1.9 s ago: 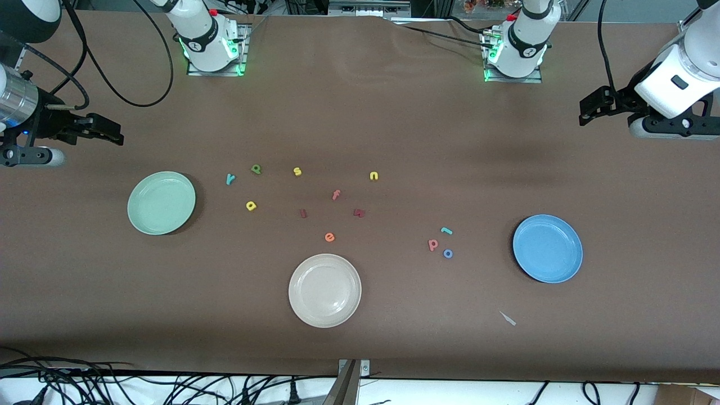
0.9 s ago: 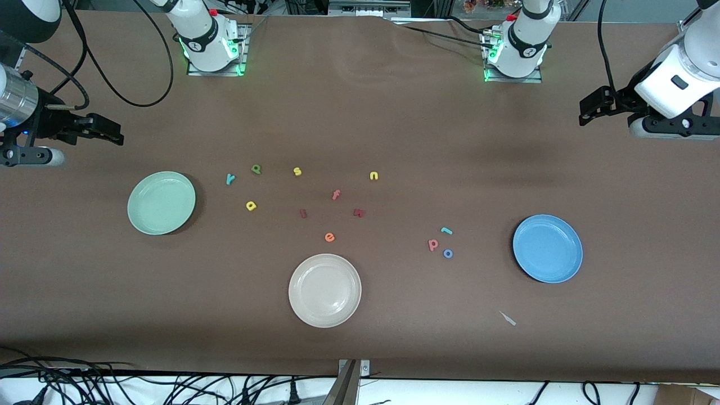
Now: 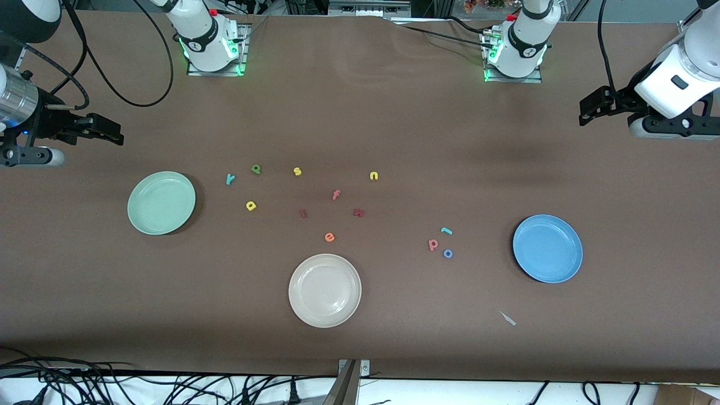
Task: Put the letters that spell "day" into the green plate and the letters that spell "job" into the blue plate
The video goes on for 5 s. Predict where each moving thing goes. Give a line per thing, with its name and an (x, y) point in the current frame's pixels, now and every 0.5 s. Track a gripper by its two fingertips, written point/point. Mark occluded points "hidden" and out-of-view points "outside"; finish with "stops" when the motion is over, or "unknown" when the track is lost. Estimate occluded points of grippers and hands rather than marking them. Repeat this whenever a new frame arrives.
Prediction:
robot's left gripper: (582, 120)/(627, 122) (582, 120)/(627, 122) (582, 120)/(627, 122) (582, 120)/(626, 122) (582, 120)/(626, 122) (582, 120)/(626, 122) (582, 120)/(626, 122) (583, 121)/(627, 122) (586, 128)/(631, 130) (600, 130)/(645, 130) (609, 126)/(653, 125)

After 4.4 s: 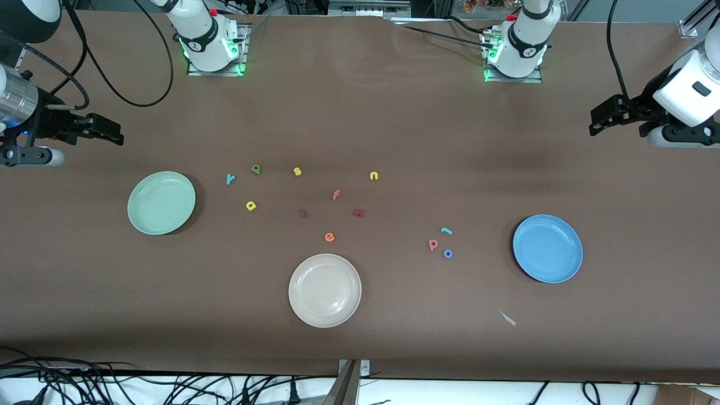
robot's left gripper: (594, 130)/(639, 131) (612, 128)/(656, 126) (607, 126)/(651, 124) (595, 125)/(640, 126) (580, 122)/(626, 125) (572, 125)/(618, 130) (573, 141)/(620, 145) (560, 162)/(605, 167) (560, 145)/(604, 149) (607, 111)/(655, 119) (603, 111)/(650, 120)

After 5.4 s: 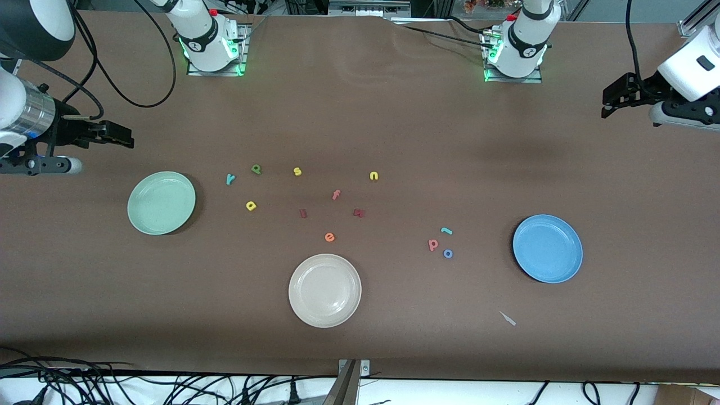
robot's left gripper: (605, 113)/(652, 121) (611, 113)/(657, 118) (610, 112)/(656, 118) (610, 112)/(656, 118) (611, 112)/(657, 118) (610, 112)/(656, 118) (596, 111)/(643, 117) (595, 111)/(641, 117) (588, 124)/(636, 133) (592, 125)/(639, 133) (578, 137)/(622, 145)
robot's right gripper: (90, 144)/(131, 144) (102, 143)/(142, 143) (126, 135)/(165, 136) (140, 129)/(179, 131) (167, 143)/(202, 144) (189, 162)/(221, 165) (207, 174)/(236, 179) (213, 174)/(241, 179) (212, 176)/(239, 183) (207, 176)/(235, 181) (197, 173)/(227, 178)

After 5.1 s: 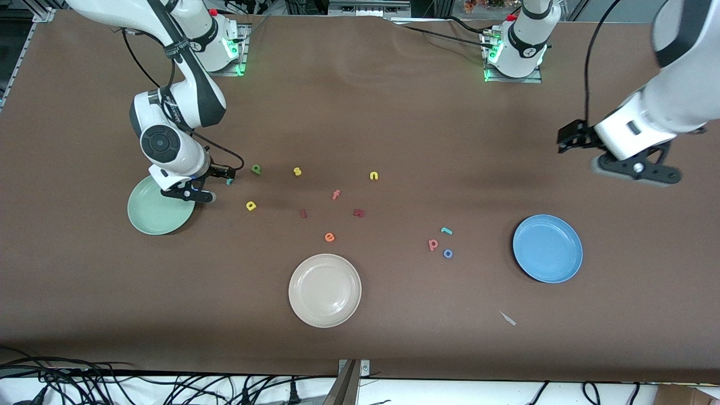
teal letter j: (447, 231) (447, 231) (447, 231) (447, 231) hidden hidden hidden hidden hidden (538, 233) hidden
robot's left gripper: (563, 147)/(606, 156) (508, 176)/(543, 187) (471, 209)/(503, 220) (443, 219)/(472, 229) (437, 222)/(465, 231) (439, 224)/(462, 232) (442, 227)/(456, 232) (447, 231)/(460, 235) (514, 229)/(528, 233) (528, 222)/(549, 230) (475, 223)/(503, 235)
robot's right gripper: (196, 171)/(227, 176) (196, 172)/(226, 177) (208, 172)/(235, 179) (217, 171)/(241, 177) (222, 173)/(242, 178) (225, 175)/(240, 179) (225, 176)/(240, 180) (227, 178)/(237, 180) (228, 179)/(236, 180) (227, 180)/(235, 182) (211, 184)/(219, 185)

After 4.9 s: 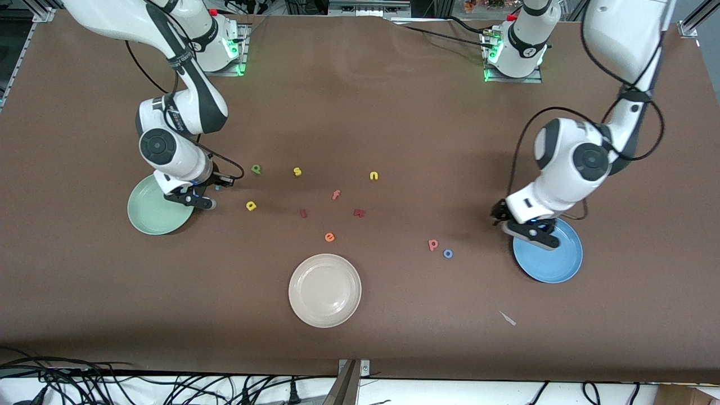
teal letter y: (217, 186) hidden (179, 206) hidden hidden hidden hidden (179, 206) stops
blue letter o: (448, 253) (448, 253) (448, 253) hidden hidden hidden hidden hidden hidden (494, 259) hidden
robot's left gripper: (493, 222)/(521, 234) (442, 236)/(468, 247) (446, 245)/(466, 253) (441, 247)/(461, 255) (439, 246)/(458, 254) (443, 248)/(457, 254) (445, 249)/(456, 254) (445, 249)/(454, 253) (450, 254)/(458, 257) (511, 246)/(520, 250) (528, 229)/(544, 237)
robot's right gripper: (216, 183)/(224, 185) (184, 191)/(192, 192) (162, 200)/(182, 200) (164, 200)/(195, 201) (185, 199)/(216, 199) (212, 204)/(243, 202) (223, 209)/(253, 208) (229, 208)/(259, 206) (235, 207)/(260, 205) (239, 206)/(261, 204) (242, 206)/(260, 204)

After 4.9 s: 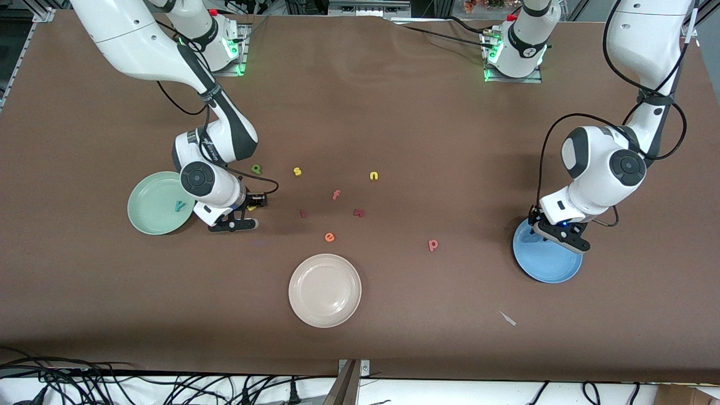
yellow letter a: (251, 206) (251, 206) (251, 206) (251, 206) (251, 206) (242, 206) (232, 207) (224, 207) hidden hidden hidden
pink letter b: (433, 244) (433, 244) (433, 244) (433, 244) hidden hidden hidden hidden hidden (554, 242) (547, 249)
robot's left gripper: (533, 231)/(544, 237) (511, 227)/(535, 240) (446, 227)/(472, 235) (425, 235)/(450, 242) (427, 239)/(449, 245) (429, 241)/(445, 245) (434, 244)/(443, 246) (444, 248)/(453, 251) (522, 232)/(531, 235) (550, 233)/(559, 238) (547, 239)/(564, 248)
robot's right gripper: (242, 206)/(261, 204) (244, 206)/(259, 204) (245, 207)/(259, 206) (245, 207)/(259, 206) (247, 207)/(257, 207) (247, 207)/(256, 207) (246, 208)/(256, 207) (211, 208)/(221, 206) (171, 201)/(181, 198) (164, 198)/(185, 194) (182, 188)/(212, 185)

